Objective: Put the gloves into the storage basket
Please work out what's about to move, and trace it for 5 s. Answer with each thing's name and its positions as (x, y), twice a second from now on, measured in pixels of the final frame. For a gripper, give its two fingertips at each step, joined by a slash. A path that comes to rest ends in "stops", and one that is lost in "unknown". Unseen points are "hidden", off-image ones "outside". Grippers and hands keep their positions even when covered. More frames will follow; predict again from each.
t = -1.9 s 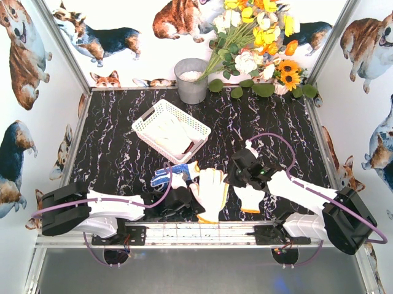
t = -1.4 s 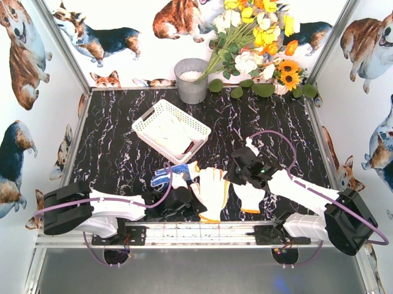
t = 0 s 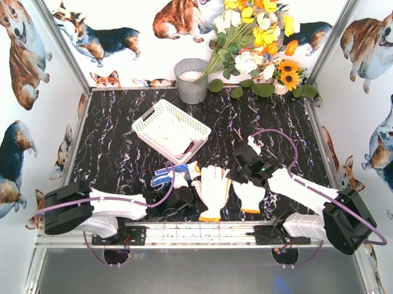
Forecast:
robot's left gripper: (202, 210)/(207, 209) (198, 204)/(206, 203) (210, 204)/(213, 204) (212, 208)/(214, 209) (221, 213)/(224, 213) (205, 189)/(212, 189) (194, 190)/(199, 190) (197, 192)/(199, 192) (198, 192)/(199, 192) (199, 191)/(199, 191) (202, 190)/(202, 190)
robot's right gripper: (228, 175)/(228, 175) (227, 177)/(228, 178) (225, 173)/(230, 175) (222, 183)/(224, 184) (230, 183)/(233, 184) (227, 178)/(233, 180) (228, 190)/(233, 192) stops

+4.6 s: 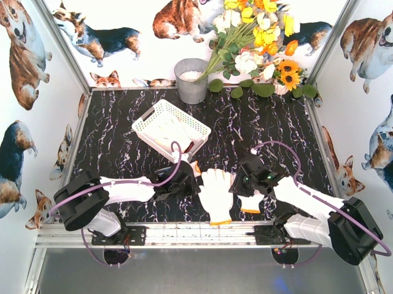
robot's left gripper: (201, 190)/(201, 190) (202, 190)/(202, 190) (196, 184)/(202, 184) (201, 178)/(207, 178) (201, 175)/(208, 175) (202, 177)/(208, 177) (208, 176)/(212, 176) (206, 175)/(213, 175) (206, 172)/(211, 173) (208, 173)/(209, 173) (204, 171)/(212, 172)
robot's right gripper: (230, 190)/(233, 192) (229, 192)/(232, 193) (231, 183)/(235, 185) (231, 178)/(235, 179) (227, 174)/(231, 176) (227, 173)/(231, 174) (228, 175)/(230, 175) (230, 172)/(230, 172) (233, 173)/(233, 173) stops

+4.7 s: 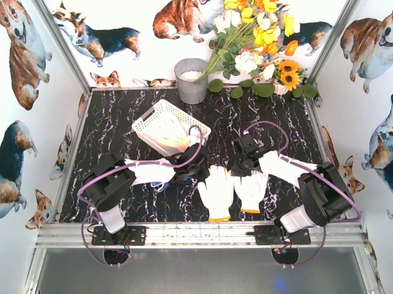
robot's left gripper: (207, 173)/(209, 174) (204, 164)/(214, 165) (213, 188)/(216, 189) (217, 205)/(218, 205) (215, 208)/(217, 208) (211, 204)/(213, 205) (204, 199)/(210, 203) (204, 204)/(208, 206) (205, 207)/(207, 208) (205, 206)/(207, 207) (194, 197)/(205, 204)
robot's right gripper: (233, 174)/(233, 174) (228, 169)/(233, 171) (227, 191)/(234, 194) (224, 204)/(230, 208) (220, 207)/(226, 211) (221, 206)/(223, 207) (220, 205)/(220, 206) (218, 204)/(222, 208) (214, 206)/(219, 210) (214, 207)/(215, 209) (214, 205)/(215, 207)

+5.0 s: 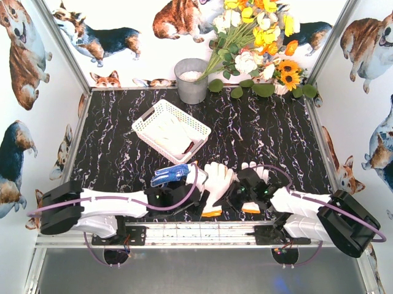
white glove with orange cuff: (215, 187) (215, 184) (215, 183) (214, 182) (213, 183) (215, 185) (214, 184) (212, 184) (214, 187) (212, 180) (208, 170)
robot's left gripper: (194, 196)/(206, 204) (203, 201)/(212, 217) (206, 200)/(213, 216) (209, 202)/(209, 202) (211, 203)/(211, 203) (215, 207)/(215, 207) (203, 191)/(216, 203) (190, 187)/(206, 186) (189, 175)/(199, 170) (192, 179)/(199, 172) (200, 175)/(204, 170)
robot's right gripper: (214, 205)/(216, 207) (214, 200)/(215, 202) (212, 198)/(213, 200) (210, 196)/(212, 198) (211, 188)/(217, 200) (210, 189)/(217, 199) (211, 191)/(211, 192) (209, 188)/(209, 189) (209, 187)/(209, 187) (206, 177)/(207, 178) (201, 167)/(201, 167)

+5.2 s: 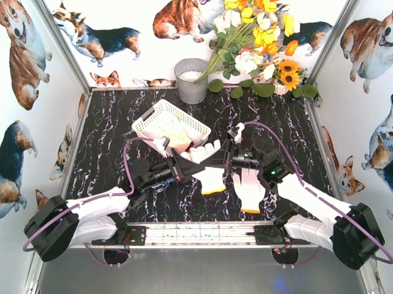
white glove with orange cuff: (207, 167) (203, 173) (200, 171) (195, 165) (182, 147) (174, 139) (172, 137) stops
robot's left gripper: (202, 172)/(204, 167) (204, 163)/(204, 158) (201, 156)/(201, 151) (196, 150)/(196, 149) (183, 135)/(183, 135) (175, 129)/(175, 129) (174, 128)/(174, 128) (173, 123)/(173, 123) (171, 125)/(171, 125) (168, 128)/(168, 128) (169, 128)/(169, 128)
robot's right gripper: (200, 164)/(200, 165) (197, 171)/(197, 172) (196, 176)/(196, 176) (191, 171)/(192, 171) (181, 155)/(181, 155) (173, 144)/(174, 145) (173, 142)/(173, 142) (173, 137)/(173, 137) (173, 138)/(173, 138) (174, 139)/(178, 139) (176, 138)/(178, 138)

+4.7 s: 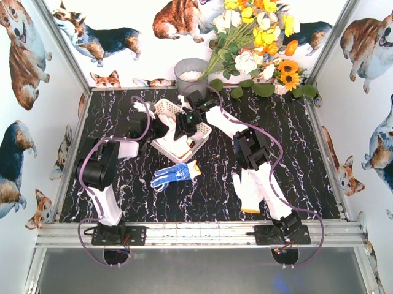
robot's left gripper: (168, 128)/(169, 128) (169, 128)/(170, 128) (167, 124)/(168, 124) (168, 121)/(168, 121) (169, 124)/(169, 123) (159, 121)/(167, 119) (151, 117)/(161, 115) (164, 128)/(168, 127) (163, 129)/(167, 128) (161, 115)/(173, 113) (136, 128)/(155, 127)
robot's right gripper: (175, 139)/(178, 139) (177, 139)/(178, 139) (175, 134)/(176, 134) (176, 129)/(176, 129) (177, 132)/(178, 132) (177, 132)/(178, 132) (177, 132)/(178, 132) (176, 133)/(179, 132) (176, 121)/(183, 119) (196, 112)/(206, 110) (241, 165)/(251, 166)

